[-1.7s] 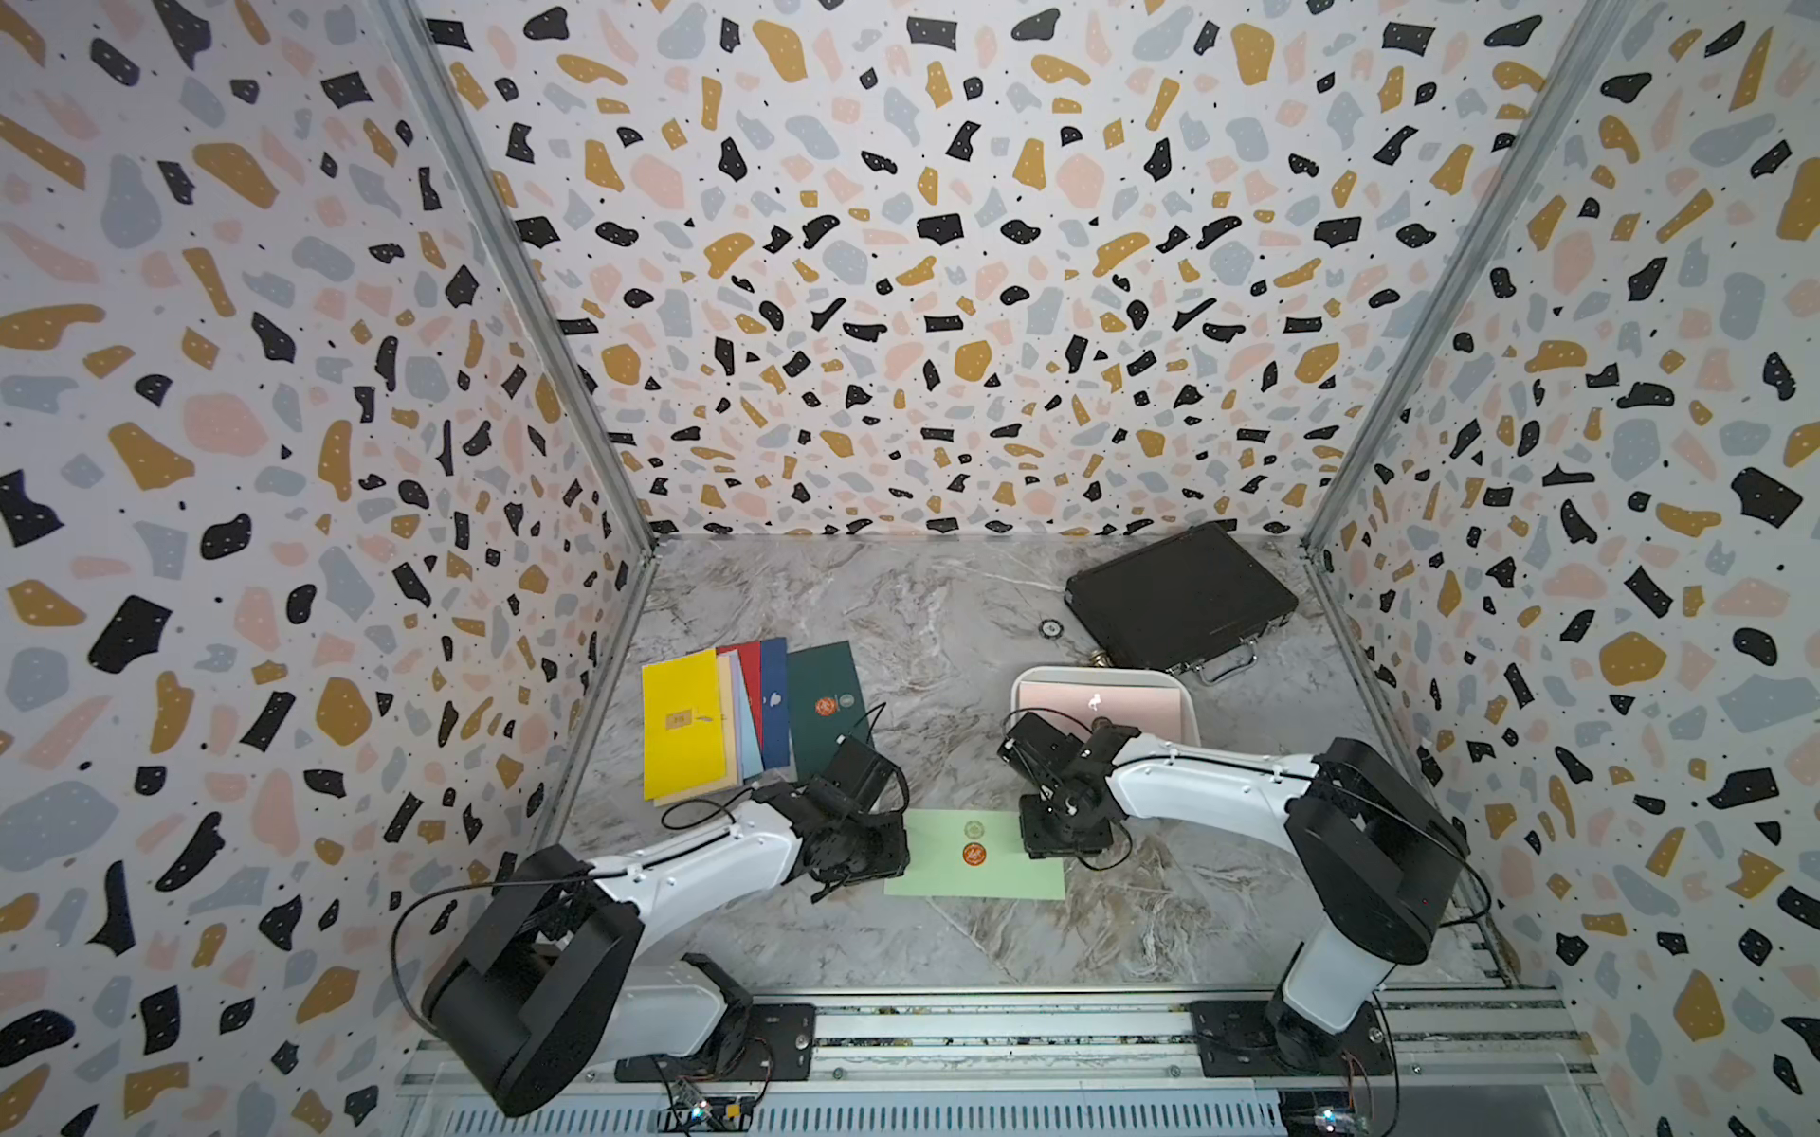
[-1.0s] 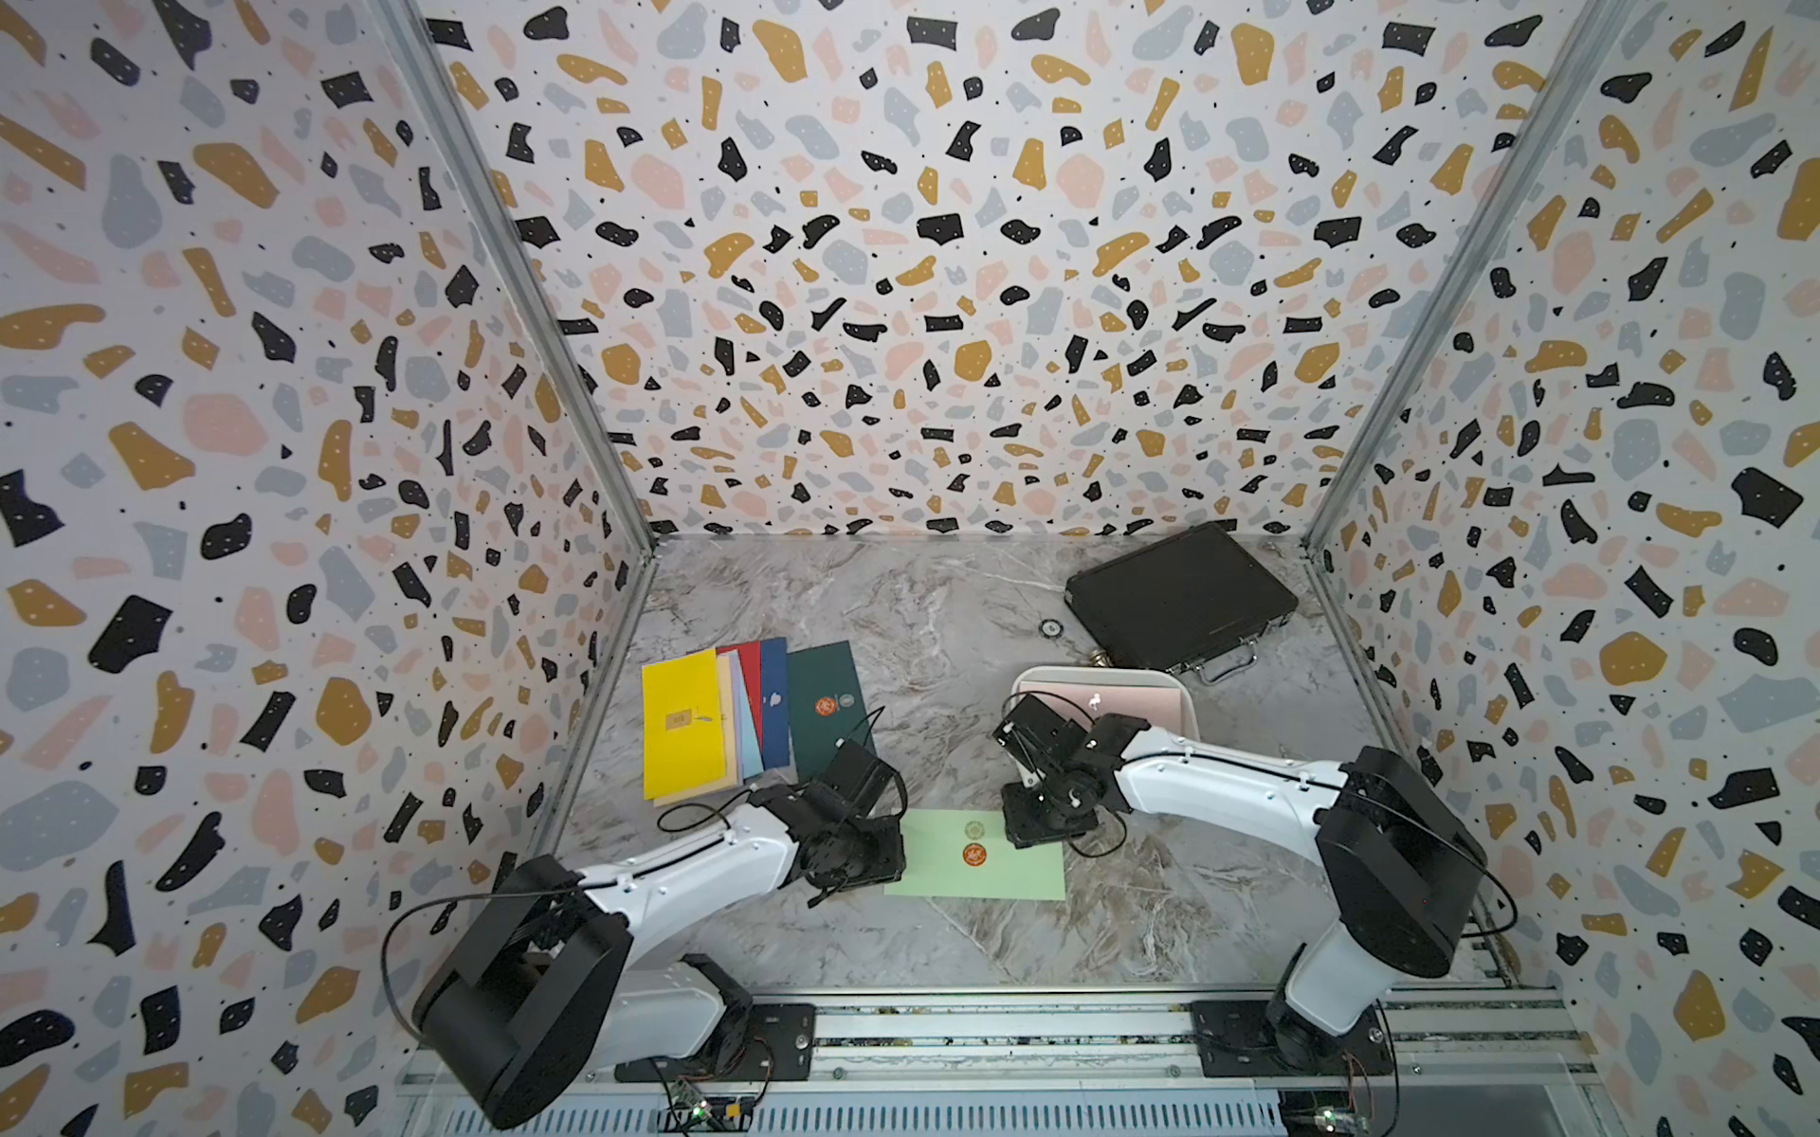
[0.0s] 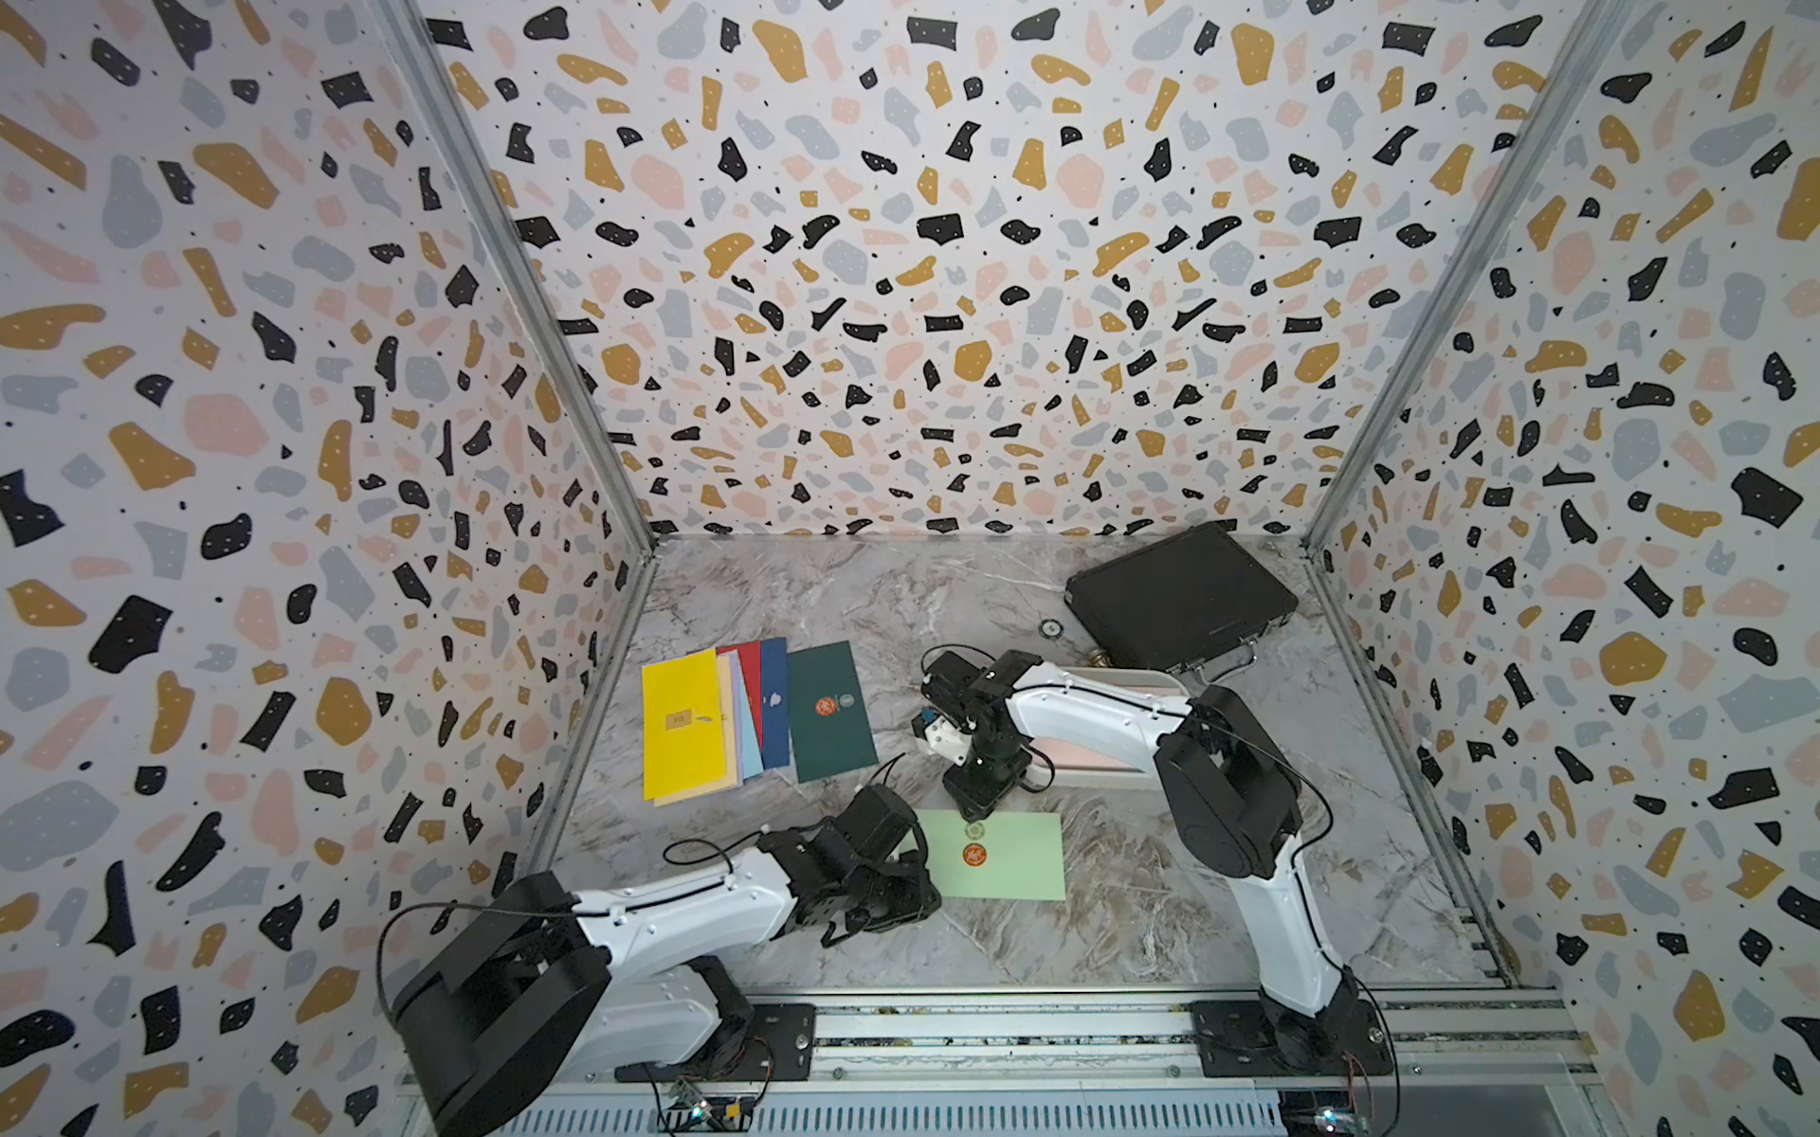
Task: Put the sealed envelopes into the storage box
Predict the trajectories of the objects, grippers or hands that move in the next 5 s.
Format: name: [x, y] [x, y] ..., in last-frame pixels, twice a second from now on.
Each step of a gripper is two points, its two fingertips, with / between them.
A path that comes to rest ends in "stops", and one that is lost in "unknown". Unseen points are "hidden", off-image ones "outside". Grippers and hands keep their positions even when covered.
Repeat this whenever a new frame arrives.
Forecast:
light green envelope: [975, 853] [962, 874] [955, 884] stops
robot's left gripper: [925, 900]/[940, 895] [898, 865]/[915, 858] [876, 843]/[896, 835] [895, 896]/[909, 889] stops
robot's right gripper: [967, 820]/[985, 802] [979, 857]/[998, 842] [980, 862]/[1001, 855] [975, 856]/[995, 849] [962, 860]/[981, 854] [969, 856]/[989, 849] [977, 856]/[998, 845] [966, 866]/[989, 853] [957, 872]/[981, 860] [959, 876]/[982, 865] [930, 874]/[953, 865]

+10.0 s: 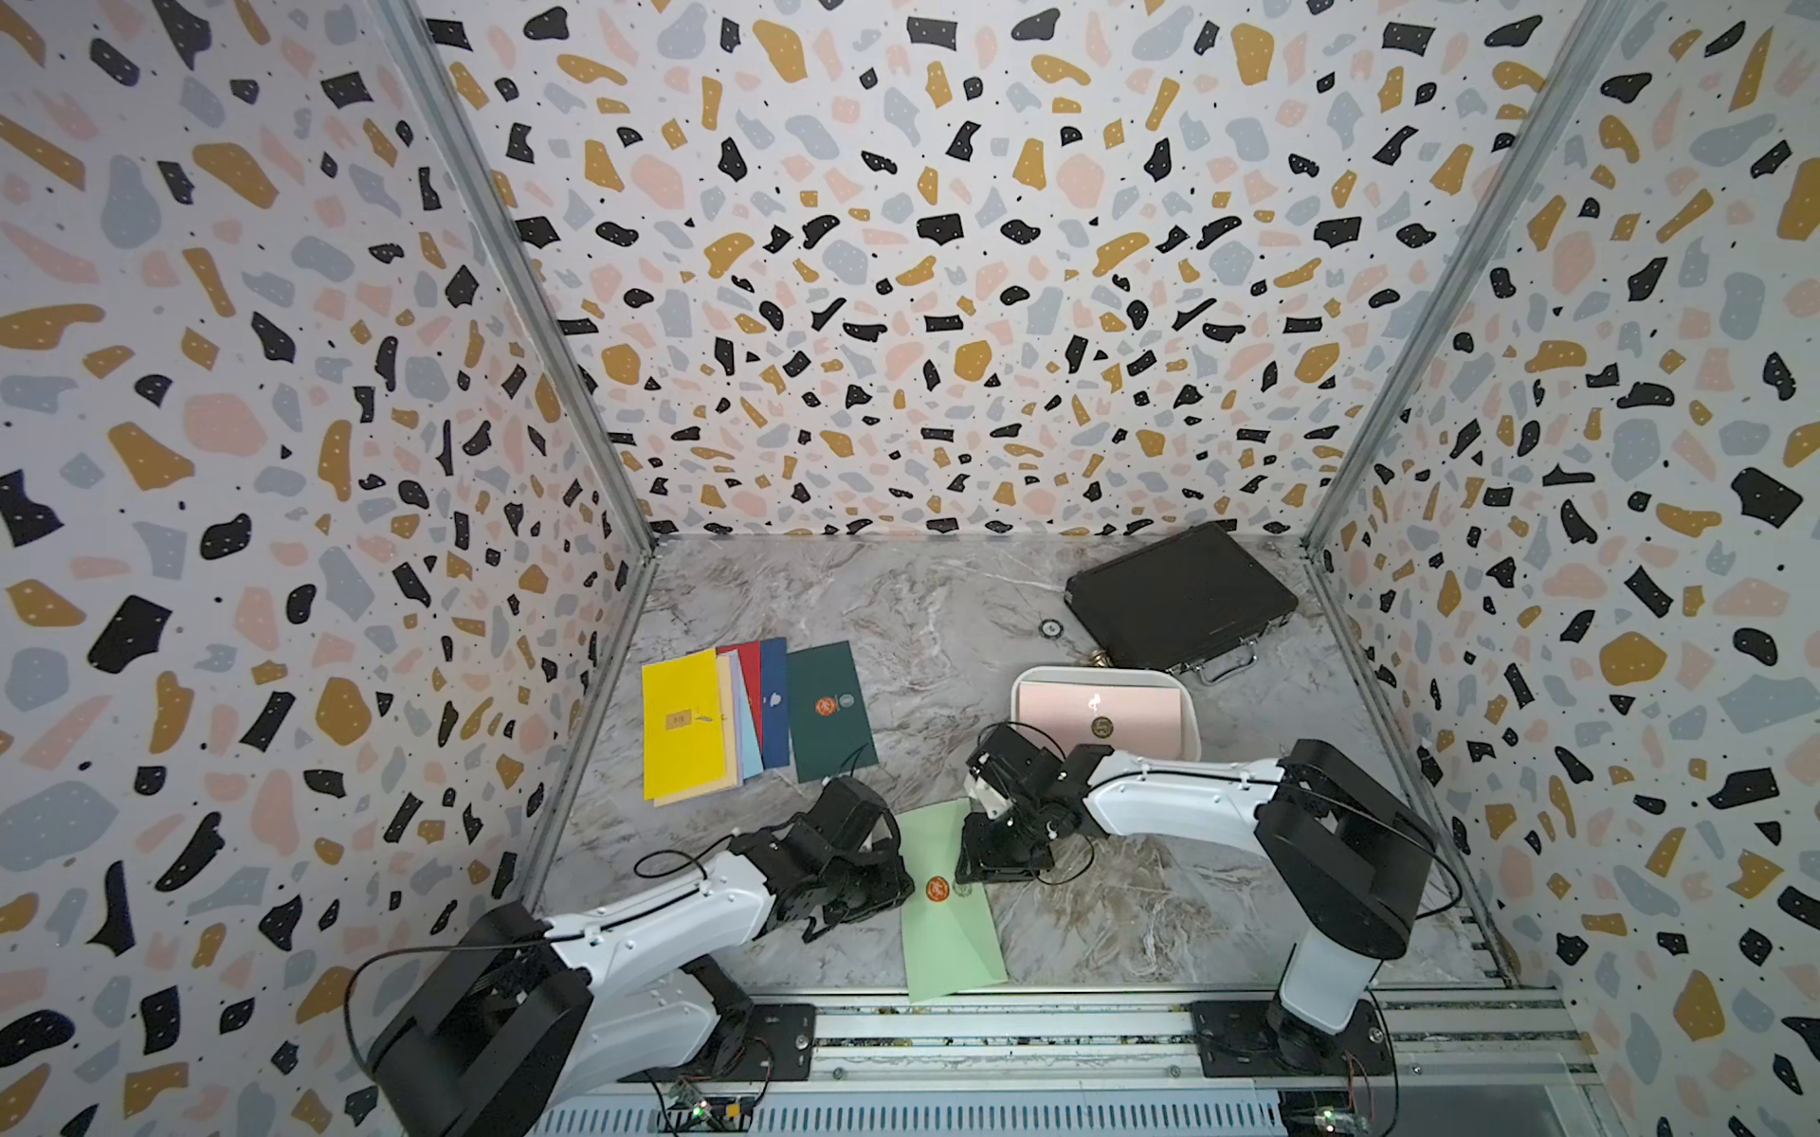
light green envelope: [947, 898] [945, 896] [951, 893] [953, 898] [985, 760] [1106, 689] [1114, 699] [1108, 720] stops
dark green envelope: [828, 711] [828, 711] [828, 711] [828, 711] [828, 711] [828, 711] [828, 711] [828, 711] [828, 711] [828, 711] [861, 743]
robot's left gripper: [903, 888]/[914, 883] [902, 888]/[914, 883] [902, 887]/[914, 882] [903, 887]/[914, 882] [877, 888]/[905, 878] [854, 891]/[885, 882] [853, 892]/[885, 884] [854, 895]/[886, 887] [855, 893]/[890, 886] [847, 810]/[888, 801] [841, 700]/[874, 692]
robot's right gripper: [956, 879]/[980, 879] [954, 870]/[976, 874] [941, 857]/[961, 862] [944, 869]/[957, 870] [974, 757]/[974, 757] [1102, 669]/[1103, 669] [1103, 696]/[1103, 695] [1101, 712]/[1101, 711] [1095, 717]/[1094, 709] [1081, 639]/[1090, 617] [1105, 677]/[1147, 665]

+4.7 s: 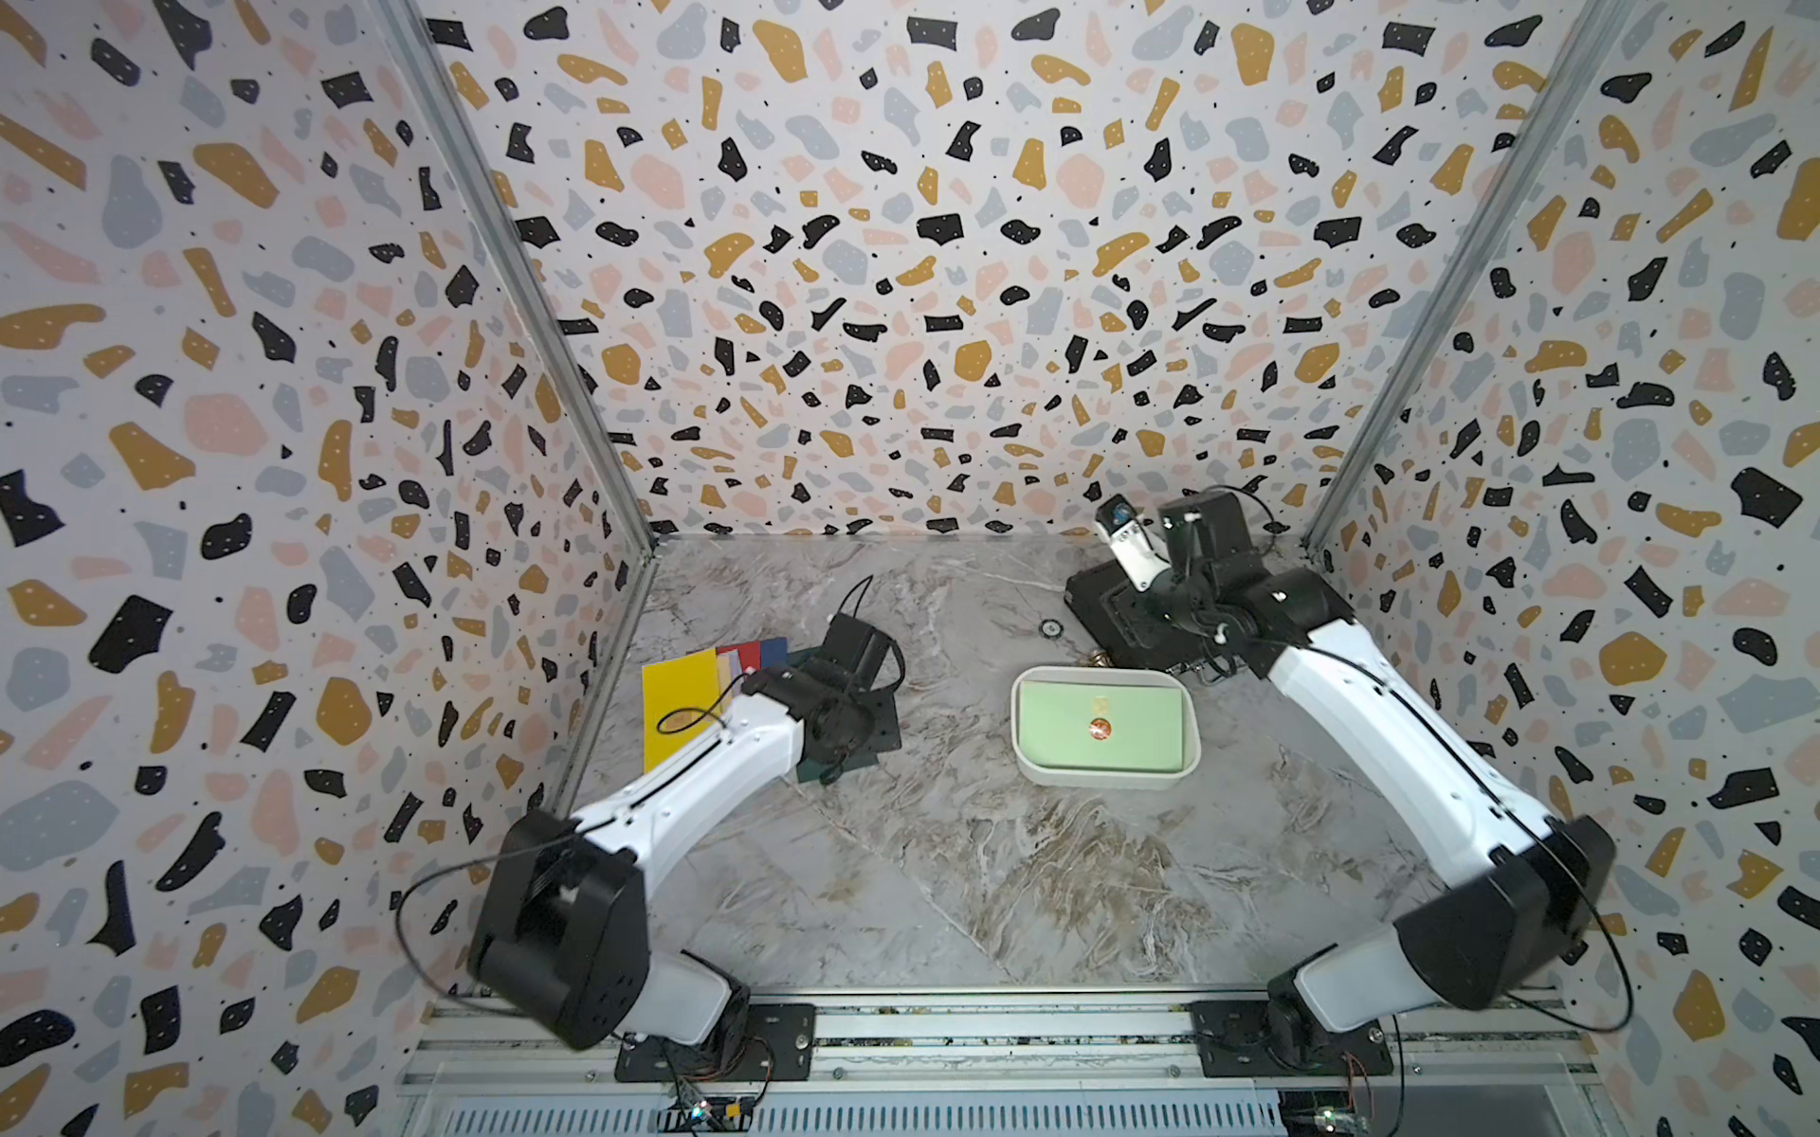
dark green envelope: [828, 711] [883, 764] [939, 817] [967, 850] stops
robot's left gripper: [851, 734]/[889, 725] [843, 711]/[873, 703] [915, 775]/[944, 767] [957, 817]/[998, 811] [907, 835]/[934, 828] [916, 850]/[936, 844] [920, 853]/[939, 848] [920, 853]/[938, 848] [926, 870]/[945, 866] [930, 886]/[949, 881] [930, 885]/[948, 880]
robot's right gripper: [1109, 603]/[1152, 571] [1101, 709]/[1141, 699] [1099, 705]/[1138, 698] [1103, 757]/[1137, 756] [1025, 832]/[1061, 830] [1005, 833]/[1038, 834] [987, 829]/[1014, 830] [987, 833]/[1014, 834] [987, 849]/[1018, 850] stops

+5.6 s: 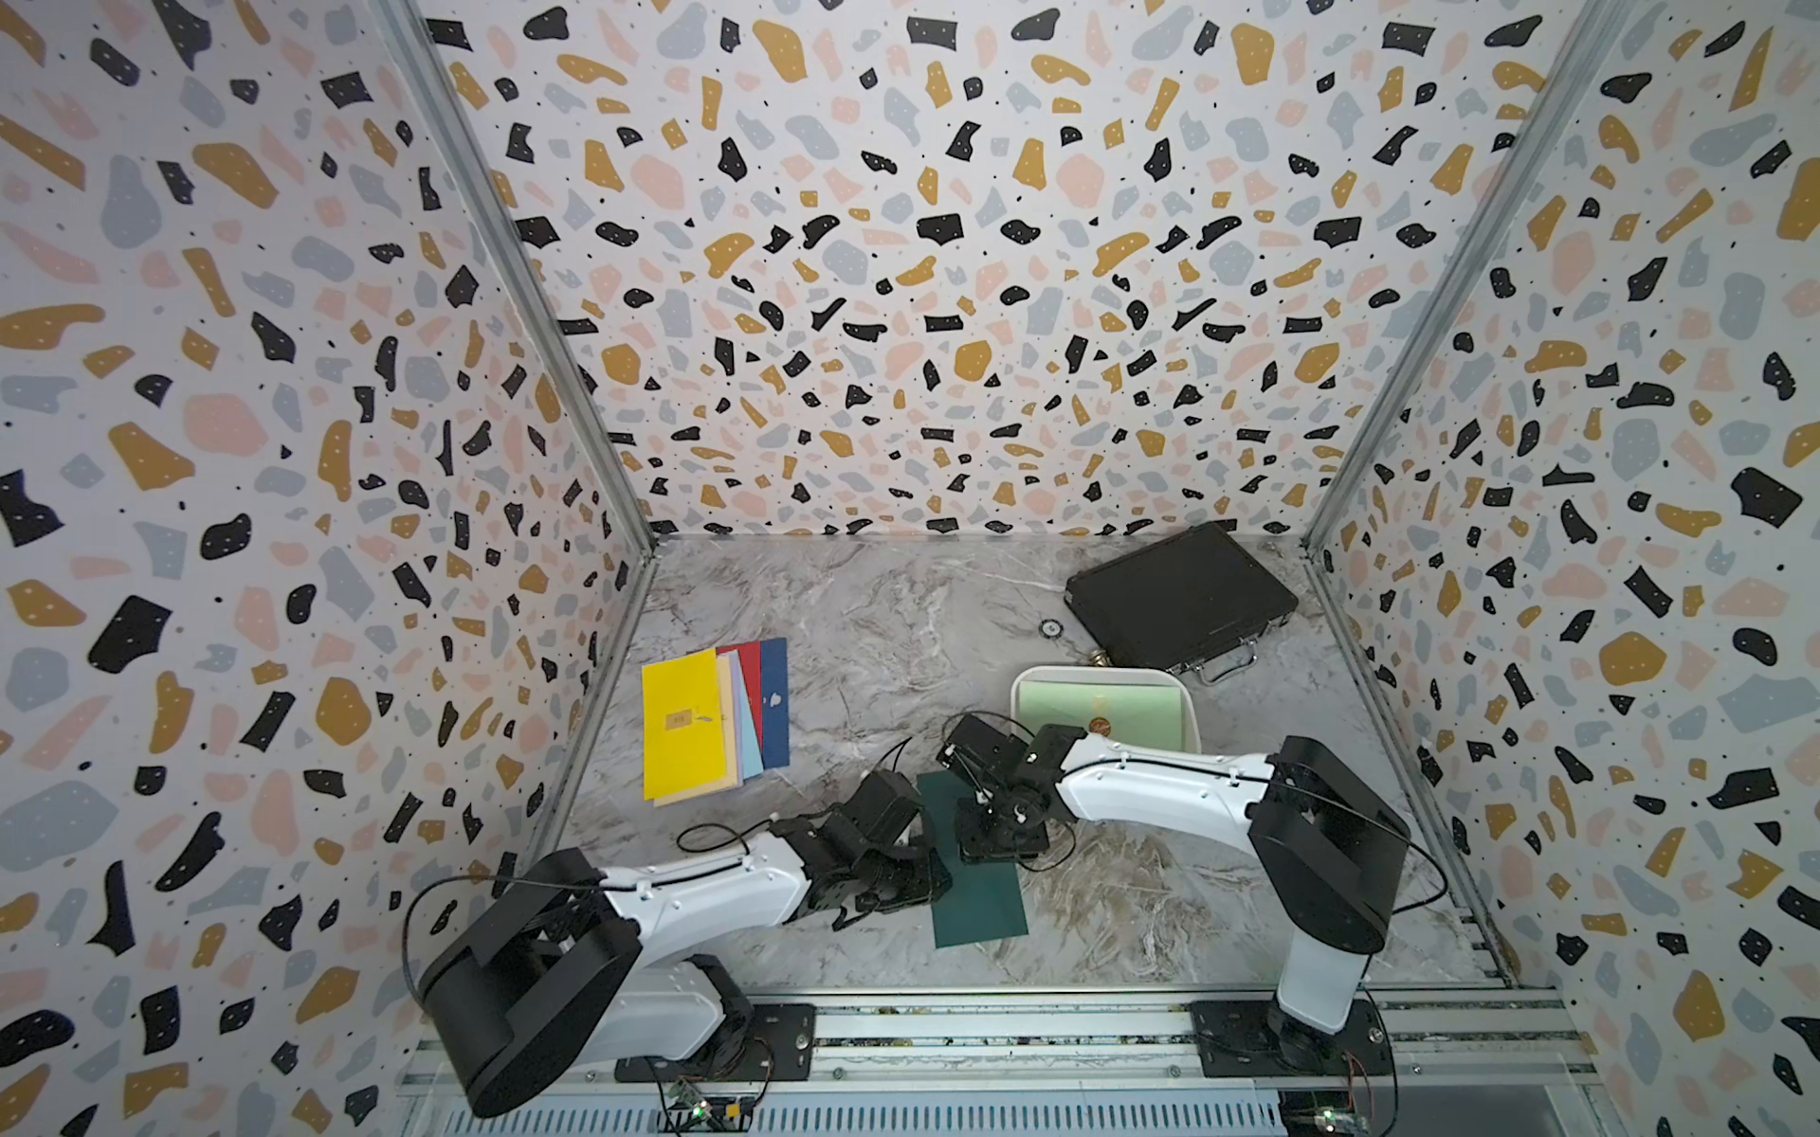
dark green envelope: [973, 858] [970, 857] [954, 857] [936, 858] [915, 851] [915, 850] [946, 862] [973, 873] stops
robot's left gripper: [932, 883]/[951, 878] [917, 887]/[939, 882] [916, 896]/[942, 888] [926, 879]/[960, 873] [830, 791]/[870, 776] [843, 800]/[879, 785] [878, 855]/[910, 841] [884, 882]/[914, 871] stops
robot's right gripper: [964, 853]/[994, 852] [979, 819]/[1011, 813] [943, 823]/[972, 816] [937, 776]/[968, 768] [999, 855]/[1036, 853] [982, 859]/[1020, 860] [1017, 841]/[1056, 843] [1033, 848]/[1075, 849] [1027, 868]/[1069, 869] [1023, 867]/[1065, 868] [1006, 861]/[1048, 863]

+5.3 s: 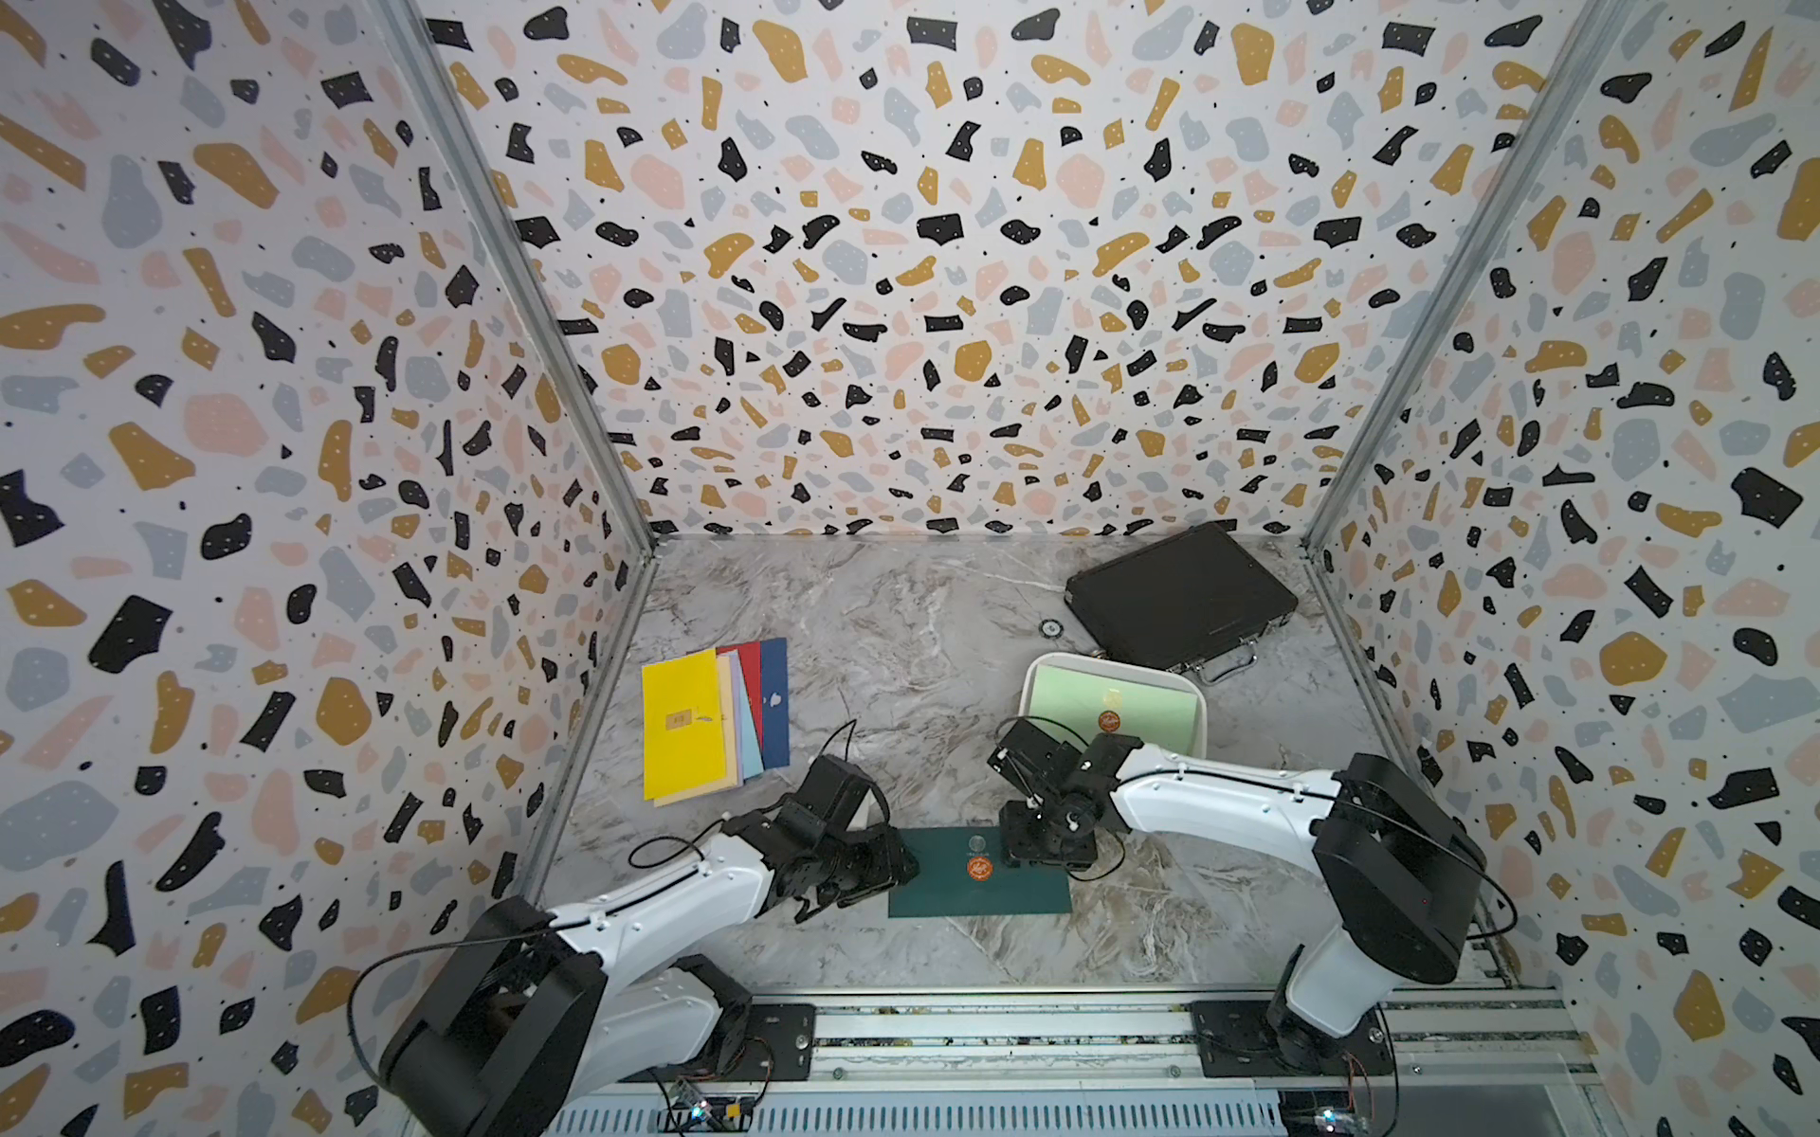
dark green envelope: [978, 870] [979, 870] [979, 868] [969, 861] [953, 860] [937, 865] [927, 875] [927, 875] [927, 875] [933, 890] [936, 895]
robot's left gripper: [889, 876]/[918, 865] [887, 872]/[918, 862] [892, 866]/[924, 861] [890, 866]/[921, 862] [890, 866]/[921, 862] [890, 866]/[922, 863] [848, 861]/[894, 858] [881, 937]/[913, 933] [916, 930]/[946, 923] [906, 923]/[939, 916] [883, 914]/[917, 904]
robot's right gripper: [1006, 855]/[1047, 857] [1030, 866]/[1075, 863] [1026, 867]/[1071, 866] [1002, 864]/[1045, 866] [980, 862]/[1021, 866] [948, 857]/[987, 864] [988, 865]/[1031, 861] [925, 815]/[957, 791] [909, 846]/[934, 821] [926, 865]/[949, 844] [930, 877]/[952, 863]

